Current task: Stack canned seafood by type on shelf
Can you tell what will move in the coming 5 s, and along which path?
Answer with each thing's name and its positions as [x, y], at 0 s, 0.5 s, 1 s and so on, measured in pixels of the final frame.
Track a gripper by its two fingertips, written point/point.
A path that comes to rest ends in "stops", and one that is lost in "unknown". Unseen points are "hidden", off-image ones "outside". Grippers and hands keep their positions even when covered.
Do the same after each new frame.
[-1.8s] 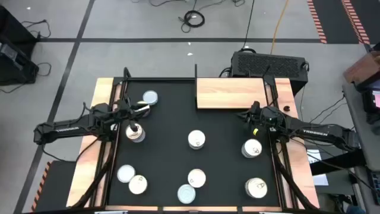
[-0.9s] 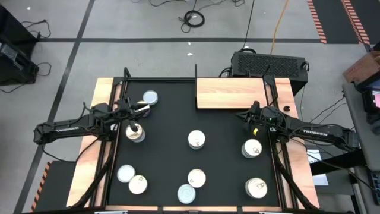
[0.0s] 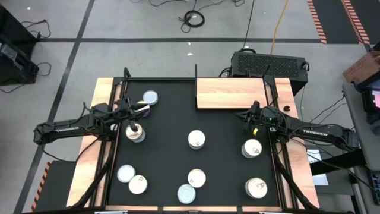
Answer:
left gripper: [150, 107]/[148, 105] [150, 107]/[148, 105] [150, 107]/[148, 105] [150, 107]/[148, 105] [148, 107]/[147, 103] [155, 113]/[155, 108] [162, 119]/[162, 114] [164, 121]/[164, 117] [163, 129]/[164, 124] [162, 143]/[165, 138] [162, 166]/[166, 162]
right gripper: [235, 115]/[236, 114] [235, 115]/[236, 114] [235, 115]/[236, 114] [235, 115]/[236, 114] [235, 111]/[236, 109] [231, 115]/[231, 113] [226, 119]/[226, 117] [207, 126]/[207, 123] [193, 139]/[193, 136] [197, 156]/[195, 154] [200, 179]/[198, 175]

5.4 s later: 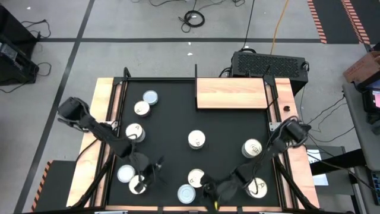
silver-topped can with green label: [186, 194] [186, 194] [186, 194] [186, 194] [186, 195] [185, 197] [183, 198] [183, 197] [185, 194] [190, 188] [192, 188]
left gripper: [161, 188]/[167, 184] [160, 195]/[168, 189] [160, 199]/[172, 190] [163, 200]/[176, 190] [169, 202]/[182, 191] [172, 204]/[184, 193] [172, 204]/[183, 193] [173, 203]/[185, 192] [178, 199]/[189, 189] [183, 194]/[192, 184] [185, 192]/[194, 183]
right gripper: [199, 199]/[197, 194] [197, 199]/[196, 191] [196, 201]/[194, 190] [192, 202]/[190, 191] [189, 203]/[188, 192] [187, 204]/[187, 193] [185, 205]/[186, 195] [184, 204]/[184, 193] [187, 200]/[186, 190] [192, 195]/[192, 185] [196, 196]/[197, 185]

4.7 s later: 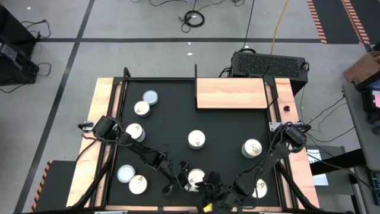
silver-topped can with green label: [191, 186] [192, 190] [193, 191] [192, 190] [192, 191] [204, 175] [223, 126] [224, 93] [214, 84] [209, 87] [210, 87]
left gripper: [185, 192]/[194, 182] [185, 193]/[194, 184] [185, 193]/[194, 184] [185, 193]/[194, 184] [181, 194]/[194, 182] [173, 190]/[186, 176] [168, 177]/[178, 167] [169, 169]/[176, 163] [176, 162]/[179, 158] [179, 156]/[181, 155] [180, 156]/[181, 155]
right gripper: [195, 193]/[195, 184] [197, 198]/[198, 186] [192, 200]/[198, 188] [189, 198]/[197, 186] [189, 198]/[197, 186] [200, 180]/[208, 171] [219, 132]/[224, 121] [221, 98]/[226, 88] [212, 89]/[216, 80] [208, 91]/[211, 82] [208, 92]/[211, 83]

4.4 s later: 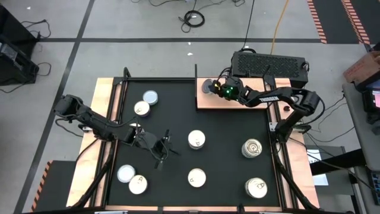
silver-topped can with green label: [209, 87] [210, 87] [211, 88] [212, 88] [212, 91] [213, 94] [212, 94] [211, 94] [211, 93] [210, 90] [209, 87]
right gripper: [208, 91]/[211, 82] [208, 92]/[211, 82] [208, 93]/[211, 83] [208, 93]/[211, 83] [208, 96]/[211, 86] [210, 99]/[211, 88] [209, 101]/[210, 89] [208, 102]/[208, 89] [207, 102]/[207, 89] [208, 103]/[207, 91] [208, 104]/[208, 92]

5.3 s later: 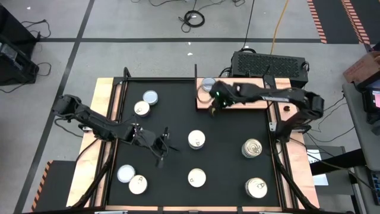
short silver-topped can: [151, 98] [151, 98] [151, 98] [151, 98] [151, 98] [151, 98] [151, 98] [152, 99] [154, 100] [158, 101] [165, 105]
left gripper: [179, 152]/[180, 150] [179, 150]/[180, 147] [179, 147]/[180, 144] [162, 123]/[165, 118] [146, 100]/[150, 92] [144, 94]/[149, 89] [146, 96]/[151, 90] [147, 97]/[152, 91] [148, 97]/[153, 91] [150, 98]/[155, 92] [157, 102]/[162, 95]
right gripper: [209, 105]/[208, 93] [210, 134]/[209, 127] [210, 163]/[210, 160] [203, 150]/[203, 147] [197, 137]/[197, 135] [191, 136]/[191, 134] [194, 140]/[194, 137] [194, 141]/[194, 138] [198, 140]/[198, 138] [203, 139]/[203, 136] [205, 137]/[205, 135]

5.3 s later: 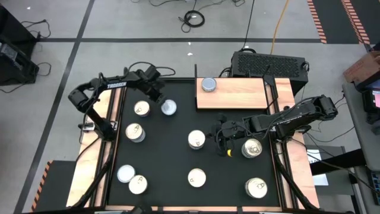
short silver-topped can: [169, 108] [170, 111] [171, 112] [173, 114] [175, 118] [179, 118] [188, 122] [186, 113] [184, 99] [189, 92] [197, 93]
left gripper: [160, 105]/[166, 99] [163, 106]/[168, 100] [165, 109]/[170, 104] [166, 112]/[172, 107] [168, 114]/[173, 110] [171, 113]/[176, 110] [179, 118]/[184, 114] [177, 109]/[181, 105] [175, 97]/[178, 92] [180, 90]/[183, 85] [188, 91]/[191, 86]
right gripper: [205, 137]/[205, 135] [206, 139]/[206, 136] [206, 139]/[206, 137] [208, 140]/[208, 138] [210, 141]/[210, 138] [212, 141]/[212, 139] stops

